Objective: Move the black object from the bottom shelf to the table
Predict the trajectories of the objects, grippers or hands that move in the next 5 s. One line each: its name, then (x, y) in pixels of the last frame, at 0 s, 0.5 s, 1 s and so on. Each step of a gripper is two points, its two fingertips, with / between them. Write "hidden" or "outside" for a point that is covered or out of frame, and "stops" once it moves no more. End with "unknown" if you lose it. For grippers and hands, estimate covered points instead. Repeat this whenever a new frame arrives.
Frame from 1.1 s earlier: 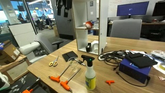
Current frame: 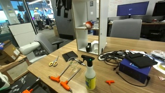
gripper: (65, 18)/(59, 16) (64, 21)/(57, 20) (63, 28)/(55, 29) (68, 37)/(61, 39) (80, 41)/(73, 42) (86, 49)/(79, 48) (90, 51)/(84, 50) (92, 50)/(86, 49) (91, 49)/(87, 49) stops

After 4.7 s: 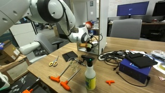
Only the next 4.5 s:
black tape dispenser: (89, 47) (87, 50) (85, 55) (83, 57) (82, 59) stops
clear glass cup: (74, 64) (74, 64) (74, 64) (72, 64) (71, 64) stops
large orange T-handle hex key: (69, 81) (69, 81) (69, 81) (67, 83) (66, 83) stops
black-handled screwdriver: (81, 63) (81, 63) (81, 63) (79, 66) (77, 68) stops
gripper: (91, 50)/(87, 49) (90, 52)/(86, 51) (87, 57)/(83, 56) (83, 62)/(79, 61) (83, 64)/(78, 62) (84, 63)/(77, 61) (87, 48)/(80, 48) (76, 33)/(69, 35) (54, 22)/(47, 23) (39, 17)/(33, 17)

